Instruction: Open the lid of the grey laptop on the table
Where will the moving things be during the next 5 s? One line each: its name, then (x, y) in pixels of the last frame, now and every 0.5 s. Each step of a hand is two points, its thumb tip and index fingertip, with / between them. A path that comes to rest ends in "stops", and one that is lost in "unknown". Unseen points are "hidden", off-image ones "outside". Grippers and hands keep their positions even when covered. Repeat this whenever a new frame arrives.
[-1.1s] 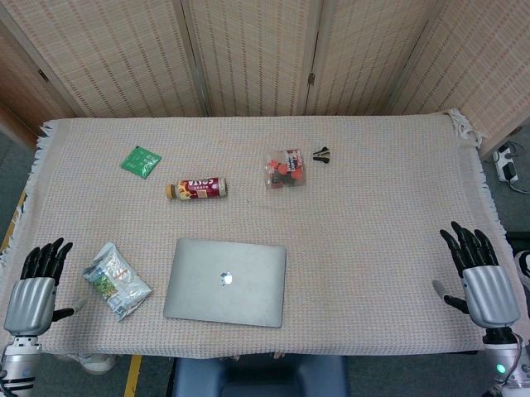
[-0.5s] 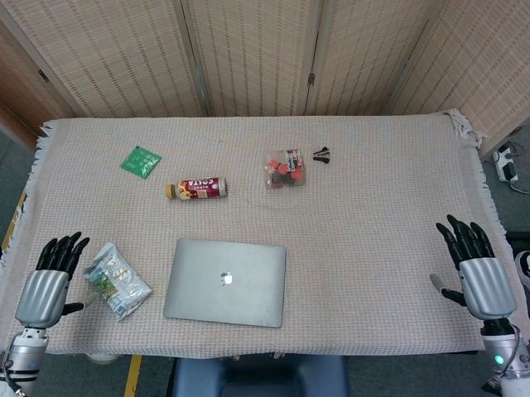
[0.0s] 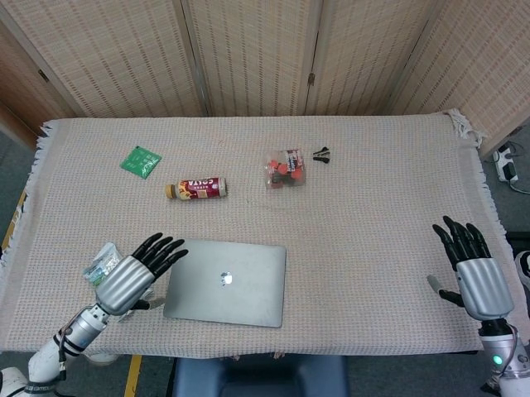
grey laptop: (226, 282) (226, 282) (226, 282) (226, 282) (226, 281) (227, 269) (226, 257) (229, 249) (232, 243) (231, 241) (230, 238)
left robot hand: (165, 299)/(188, 251) (216, 333)/(255, 294) (230, 331)/(268, 295) (226, 326)/(262, 289) (225, 323)/(256, 284) (227, 309)/(251, 281) (227, 288)/(247, 263) (231, 265)/(247, 238) (236, 254)/(252, 225) (235, 251)/(251, 222) (225, 242)/(239, 209)
right robot hand: (428, 276)/(433, 225) (425, 279)/(428, 227) (426, 279)/(431, 227) (426, 278)/(431, 227) (426, 278)/(430, 227) (421, 280)/(425, 230) (405, 292)/(401, 245) (361, 311)/(337, 282) (317, 306)/(289, 287) (291, 294)/(265, 278) (284, 291)/(259, 275)

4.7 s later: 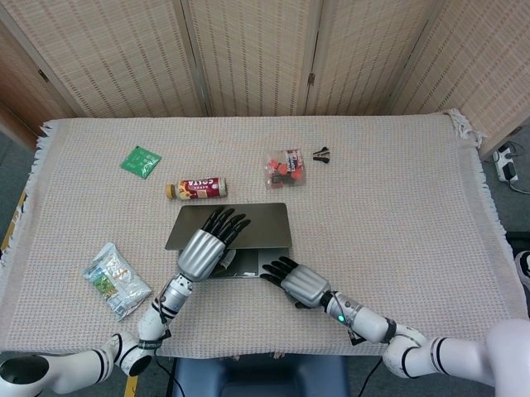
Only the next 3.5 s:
grey laptop: (230, 240) (229, 237) (231, 235) (229, 222) (228, 215) stops
left robot hand: (234, 251)/(251, 221) (219, 237)/(231, 202) (196, 210)/(193, 163) (184, 180)/(172, 135) (171, 170)/(157, 128) (160, 172)/(149, 129) (139, 201)/(134, 155) (115, 227)/(109, 179)
right robot hand: (286, 292)/(260, 276) (283, 290)/(258, 274) (282, 289)/(258, 271) (280, 286)/(256, 270) (279, 285)/(255, 269) (280, 284)/(256, 267) (311, 272)/(287, 250) (356, 256)/(332, 227)

